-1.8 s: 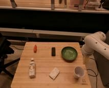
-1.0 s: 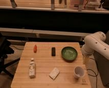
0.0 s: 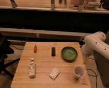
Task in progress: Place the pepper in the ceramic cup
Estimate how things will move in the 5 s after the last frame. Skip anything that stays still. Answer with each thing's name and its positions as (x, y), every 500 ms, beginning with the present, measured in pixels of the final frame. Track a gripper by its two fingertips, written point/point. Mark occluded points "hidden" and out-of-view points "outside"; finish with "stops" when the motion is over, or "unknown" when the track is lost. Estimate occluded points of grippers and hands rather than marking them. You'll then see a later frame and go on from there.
robot's right gripper: (85, 64)/(81, 51) (82, 62)/(79, 50) (79, 60)/(75, 49) (74, 57)/(68, 46) (71, 56)/(65, 45) (67, 53)/(60, 43) (64, 51)/(56, 42) (62, 50)/(54, 42) (60, 49)/(51, 41) (57, 48)/(48, 41) (55, 47)/(46, 40)

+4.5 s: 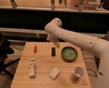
robot's right gripper: (57, 48)/(48, 41) (55, 47)/(46, 40) (53, 47)/(43, 40) (51, 47)/(41, 40) (48, 48)/(39, 41) (46, 48)/(37, 42) (45, 49)/(36, 42) (43, 49)/(34, 43) (42, 50)/(33, 44) (42, 50)/(33, 44) (42, 50)/(33, 45)

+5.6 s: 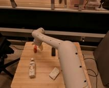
robot's right gripper: (42, 51)/(33, 45) (42, 51)/(33, 47) (42, 52)/(34, 48) (43, 53)/(34, 48) (43, 53)/(35, 49) (43, 53)/(35, 49) (43, 53)/(35, 50) (44, 54)/(35, 50) (44, 54)/(35, 50) stops

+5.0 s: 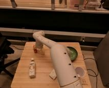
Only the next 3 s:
red pepper: (35, 49) (36, 49) (39, 51) (40, 50) (40, 48) (41, 46) (42, 45)
robot's right gripper: (44, 54)/(36, 51) (43, 54)/(37, 52) (42, 54)/(38, 52) (41, 52)/(40, 51) (41, 51)/(41, 50) (42, 49)/(41, 49) (43, 48)/(42, 48)

